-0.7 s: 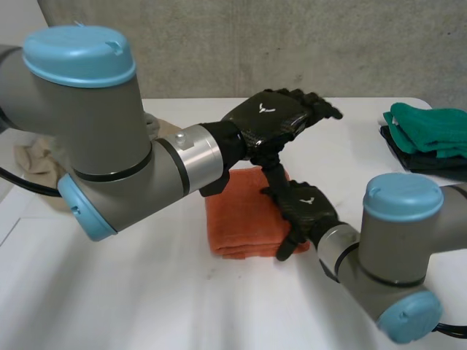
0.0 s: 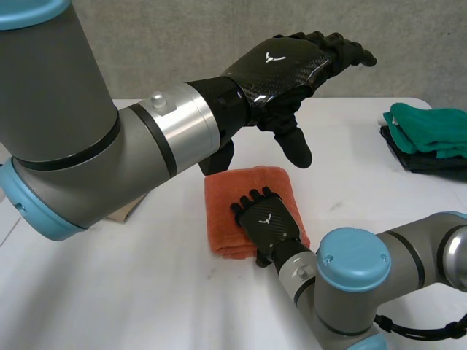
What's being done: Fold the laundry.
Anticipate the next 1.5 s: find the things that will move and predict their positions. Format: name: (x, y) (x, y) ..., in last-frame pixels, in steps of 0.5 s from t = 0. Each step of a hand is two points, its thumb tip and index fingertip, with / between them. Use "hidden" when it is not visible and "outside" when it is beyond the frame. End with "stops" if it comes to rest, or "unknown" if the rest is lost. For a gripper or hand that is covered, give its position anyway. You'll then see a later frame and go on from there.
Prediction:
folded orange towel: (254, 212) (259, 190) (312, 109) (424, 86)
left robot hand: (304, 164)/(374, 63) (298, 157)/(363, 55) (296, 128)/(363, 10) (301, 128)/(369, 8)
right robot hand: (260, 263)/(233, 206) (262, 214)/(247, 166) (317, 105)/(315, 61) (435, 90)/(431, 50)

